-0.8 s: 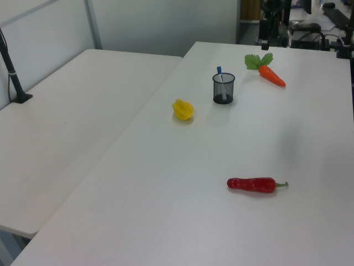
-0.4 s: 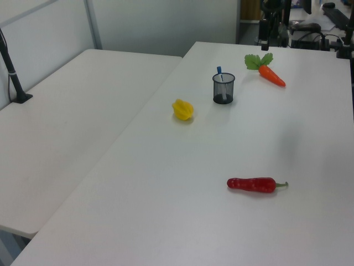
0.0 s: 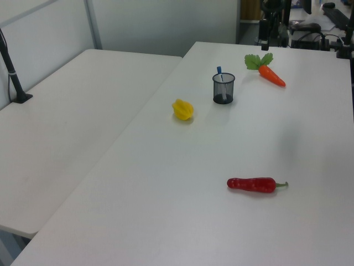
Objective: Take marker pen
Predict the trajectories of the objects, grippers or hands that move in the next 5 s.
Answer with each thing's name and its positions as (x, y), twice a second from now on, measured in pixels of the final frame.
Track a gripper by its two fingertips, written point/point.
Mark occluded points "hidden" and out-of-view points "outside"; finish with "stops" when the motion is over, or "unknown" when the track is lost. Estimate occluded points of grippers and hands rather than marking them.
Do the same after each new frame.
blue and white marker pen: (222, 84) (222, 84) (222, 84) (222, 84) (222, 84) (222, 84) (221, 84) (220, 84) (219, 80) (216, 61) (217, 59)
gripper: (273, 39)/(265, 50) (277, 37)/(267, 47) (260, 37)/(248, 46) (243, 46)/(227, 53) (231, 63)/(216, 69) (222, 67)/(213, 71) (219, 69)/(213, 71) (216, 73)/(212, 74) (214, 70)/(211, 71) (212, 48)/(209, 49) (215, 32)/(212, 33)

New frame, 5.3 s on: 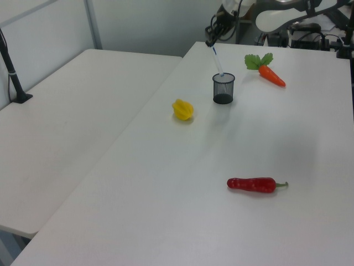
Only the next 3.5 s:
blue and white marker pen: (217, 59) (223, 86) (239, 111) (242, 126) (241, 138) stops
gripper: (211, 45)/(208, 46) (213, 74)/(210, 76) (225, 100)/(223, 103) (229, 119)/(227, 122) (231, 119)/(225, 129) (235, 104)/(227, 120) (257, 66)/(251, 80) (277, 39)/(270, 51)

